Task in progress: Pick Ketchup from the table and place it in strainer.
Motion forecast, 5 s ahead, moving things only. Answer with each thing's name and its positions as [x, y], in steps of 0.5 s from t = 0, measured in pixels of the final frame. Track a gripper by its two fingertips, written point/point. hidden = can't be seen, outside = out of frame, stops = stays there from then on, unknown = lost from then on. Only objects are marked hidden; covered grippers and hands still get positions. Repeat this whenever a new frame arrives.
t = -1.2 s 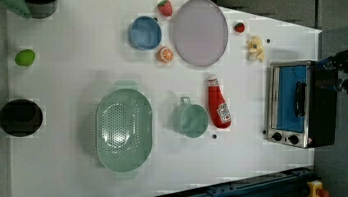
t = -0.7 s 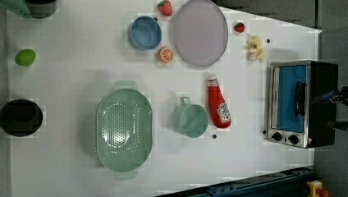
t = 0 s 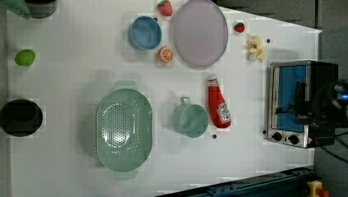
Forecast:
red ketchup bottle: [219, 103] [219, 103] [219, 103] [219, 103] [220, 101] [229, 100] [251, 97] [271, 86] [201, 118] [152, 134] [125, 134]
black two-finger gripper: [276, 110]/[295, 121] [247, 118]/[255, 120] [231, 109]/[239, 111] [216, 109]/[224, 111] [214, 106]/[222, 108] [220, 105]/[228, 106] [240, 103]/[248, 105] [258, 94]/[266, 97] [188, 126]/[197, 128] [138, 142]/[150, 143] [118, 145]/[130, 147]

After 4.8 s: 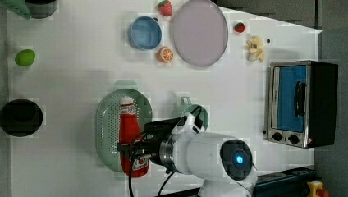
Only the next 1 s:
red ketchup bottle: [132, 140] [121, 130] [121, 130]
black two-finger gripper: [119, 147]/[129, 149] [139, 128]/[154, 132] [199, 83]/[220, 95]

